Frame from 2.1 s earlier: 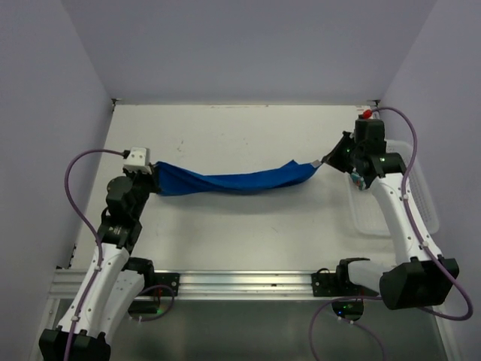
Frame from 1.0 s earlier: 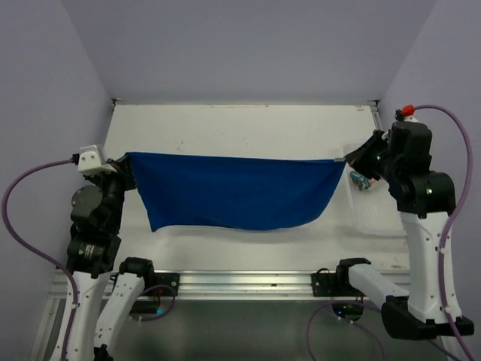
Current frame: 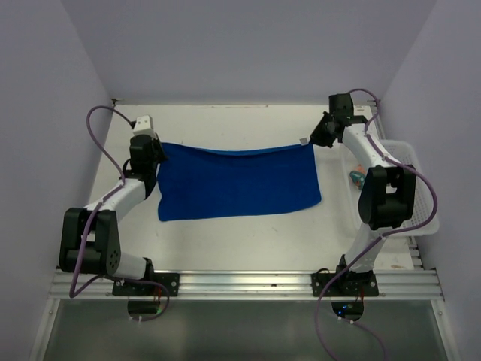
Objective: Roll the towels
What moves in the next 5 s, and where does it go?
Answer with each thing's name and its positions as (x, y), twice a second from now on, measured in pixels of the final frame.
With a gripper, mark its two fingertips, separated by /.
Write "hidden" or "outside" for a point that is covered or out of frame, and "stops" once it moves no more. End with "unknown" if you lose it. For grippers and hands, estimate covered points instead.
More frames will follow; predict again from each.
blue towel: (238, 183) (238, 180) (238, 182) (238, 188) (238, 190) stops
robot's left gripper: (159, 146)/(159, 146) (154, 149)/(154, 149) (154, 158)/(154, 158) (156, 168)/(156, 168) (155, 174)/(155, 174) (158, 179)/(158, 179) (159, 185)/(159, 185) (158, 187)/(161, 186) (152, 185)/(161, 183) (152, 159)/(165, 157) (163, 145)/(178, 146)
robot's right gripper: (312, 141)/(312, 141) (310, 131)/(310, 131) (310, 139)/(310, 139) (316, 151)/(316, 151) (318, 163)/(318, 163) (319, 168)/(319, 168) (319, 177)/(319, 177) (318, 183)/(318, 183) (316, 186)/(319, 188) (321, 184)/(326, 187) (318, 172)/(326, 175)

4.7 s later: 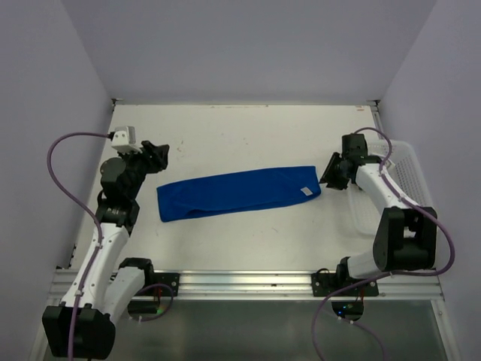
blue towel: (239, 193) (239, 193) (239, 193) (239, 193) (239, 193) (250, 187) (268, 182) (266, 184) (253, 188) (247, 191) (242, 192)
robot's left gripper: (154, 147)/(167, 145) (169, 148)/(185, 151) (181, 163)/(198, 169) (180, 163)/(197, 170) (178, 163)/(197, 169) (177, 163)/(197, 169) (179, 165)/(198, 171) (181, 166)/(200, 172) (182, 166)/(201, 173) (179, 171)/(198, 177) (176, 166)/(195, 171)
robot's right gripper: (321, 182)/(327, 185) (312, 173)/(321, 176) (312, 180)/(322, 181) (313, 183)/(317, 183) (315, 182)/(315, 182) (320, 167)/(320, 167) (336, 142)/(336, 142) (317, 140)/(317, 140) (254, 154)/(254, 154) (213, 190)/(216, 189) (220, 188)/(230, 186)

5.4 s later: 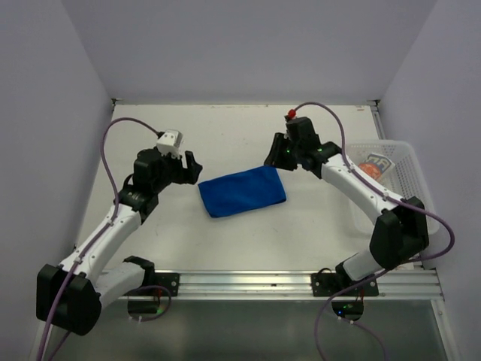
blue towel: (242, 192) (242, 192) (242, 192) (239, 194) (234, 198) (230, 201) (230, 201) (230, 201) (230, 201) (229, 201) (226, 200)
robot's left gripper: (183, 163)/(201, 167) (231, 185)/(233, 186) (228, 208)/(228, 208) (214, 214)/(214, 214) (203, 199)/(221, 200) (225, 158)/(250, 163) (226, 172)/(250, 179) (244, 165)/(268, 172) (257, 171)/(280, 175) (257, 180)/(276, 182) (256, 179)/(272, 181)
robot's right gripper: (265, 163)/(271, 165) (280, 180)/(286, 181) (281, 178)/(286, 179) (280, 178)/(285, 180) (279, 180)/(284, 181) (281, 198)/(285, 200) (280, 203)/(285, 204) (272, 206)/(277, 207) (267, 207)/(274, 209) (267, 207)/(270, 208) (264, 206)/(265, 207)

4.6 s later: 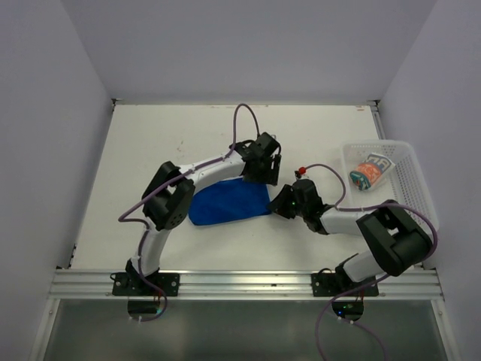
robot's left gripper: (257, 182)/(275, 184) (254, 179)/(269, 180) (252, 180)/(264, 181) (254, 176)/(267, 178) (253, 179)/(262, 180) (254, 179)/(258, 179) (256, 181)/(257, 181) (261, 185)/(261, 185) stops

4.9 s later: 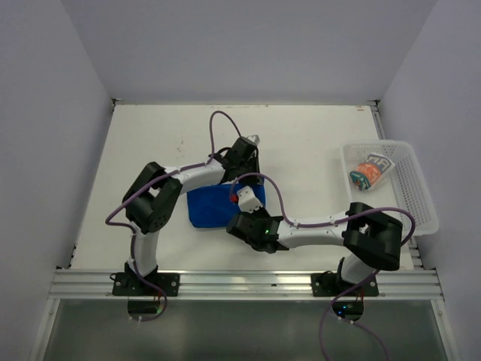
blue towel: (225, 205) (222, 206) (219, 206) (212, 208) (205, 208) (206, 207) (204, 208) (199, 210) (196, 211) (192, 213) (192, 214)
robot's left gripper: (260, 182)/(261, 182) (257, 183)/(257, 183) (254, 182)/(254, 182) (246, 185)/(247, 185) (239, 183)/(240, 183) (237, 181)/(238, 181) (233, 183)/(233, 183) (228, 185)/(229, 185) (224, 188)/(225, 188) (220, 189)/(221, 188) (219, 189)/(219, 189)
robot's right gripper: (263, 214)/(263, 214) (260, 214)/(260, 214) (256, 214)/(257, 213) (250, 217)/(251, 216) (246, 217)/(252, 215) (254, 207)/(261, 206) (246, 207)/(252, 208) (239, 206)/(244, 207) (233, 209)/(239, 210) (228, 210)/(233, 212) (225, 212)/(226, 213)

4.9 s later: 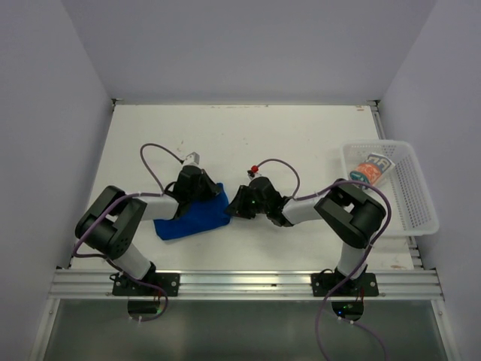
blue towel: (191, 214) (196, 215) (202, 217) (204, 218) (204, 218) (204, 218) (204, 218) (204, 218) (205, 219) (207, 219) (213, 220)
robot's left gripper: (219, 189)/(219, 188) (219, 188)/(219, 187) (223, 170)/(229, 168) (232, 183)/(240, 181) (234, 189)/(243, 189) (233, 192)/(241, 193) (233, 193)/(238, 194) (231, 193)/(239, 194) (233, 193)/(235, 194) (235, 193)/(235, 193) (240, 191)/(240, 191)
robot's right gripper: (225, 212)/(227, 213) (226, 214)/(226, 214) (237, 216)/(237, 216) (239, 217)/(239, 217) (239, 218)/(239, 218) (239, 218)/(239, 218) (240, 217)/(240, 217) (241, 216)/(241, 216) (242, 216)/(242, 216) (243, 217)/(243, 217) (250, 217)/(250, 217)

